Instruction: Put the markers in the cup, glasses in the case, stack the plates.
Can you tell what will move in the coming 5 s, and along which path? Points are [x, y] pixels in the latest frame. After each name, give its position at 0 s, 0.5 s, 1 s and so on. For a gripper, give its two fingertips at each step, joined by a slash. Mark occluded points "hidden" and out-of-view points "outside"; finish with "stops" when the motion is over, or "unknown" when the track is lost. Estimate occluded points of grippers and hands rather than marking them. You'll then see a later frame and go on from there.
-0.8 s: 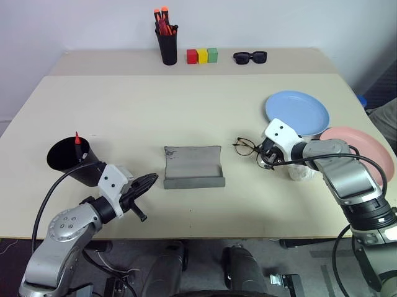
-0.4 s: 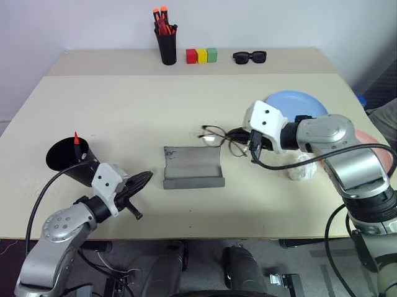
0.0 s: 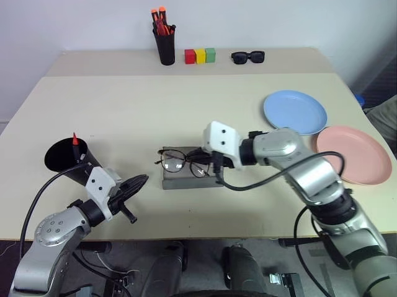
round-framed eyeglasses: [185, 163] [191, 165] [192, 166] [194, 168] [194, 170] [191, 173] hidden hidden hidden hidden hidden
gray glasses case: [194, 168] [194, 168] [194, 168] [194, 168] [193, 169] [188, 177] [183, 189] [182, 192] stops
left gripper: [148, 175]/[149, 177] [146, 181]/[148, 184] [152, 160]/[153, 162] [157, 139]/[158, 141] [172, 129]/[173, 131] [188, 152]/[189, 154] [179, 171]/[180, 173] [177, 166]/[178, 169] [179, 165]/[180, 168] [184, 172]/[185, 175] [184, 166]/[185, 169]
right gripper: [185, 158]/[186, 155] [190, 160]/[191, 158] [198, 161]/[200, 152] [206, 161]/[208, 146] [223, 165]/[225, 146] [237, 169]/[242, 151] [238, 164]/[243, 147] [259, 148]/[269, 133] [272, 137]/[286, 126] [271, 141]/[289, 130] [268, 138]/[287, 125]

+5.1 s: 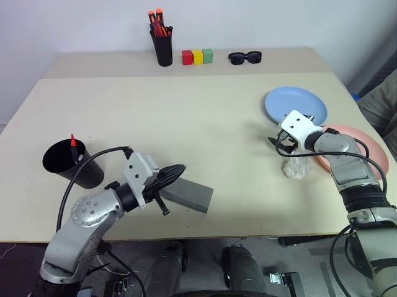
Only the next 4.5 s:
blue plate: [297, 108] [297, 108] [296, 108] [303, 90] [336, 113] [355, 153] [357, 155] stops
crumpled white paper ball: [300, 166] [300, 166] [300, 166] [300, 166] [300, 166] [302, 165] [313, 157] [347, 136] [343, 148] hidden
left gripper: [184, 165]/[185, 168] [179, 161]/[180, 164] [183, 153]/[184, 156] [188, 151]/[189, 153] [202, 157]/[203, 159] [215, 164]/[216, 167] [216, 163]/[217, 166] [213, 162]/[214, 165] [199, 163]/[201, 165] [167, 151]/[169, 153]
right gripper: [267, 137]/[287, 124] [274, 127]/[292, 118] [286, 128]/[292, 121] [291, 118]/[294, 112] [318, 140]/[326, 130] [331, 170]/[345, 156] [327, 163]/[338, 151] [347, 143]/[355, 134] [332, 152]/[351, 141] [284, 146]/[302, 127]

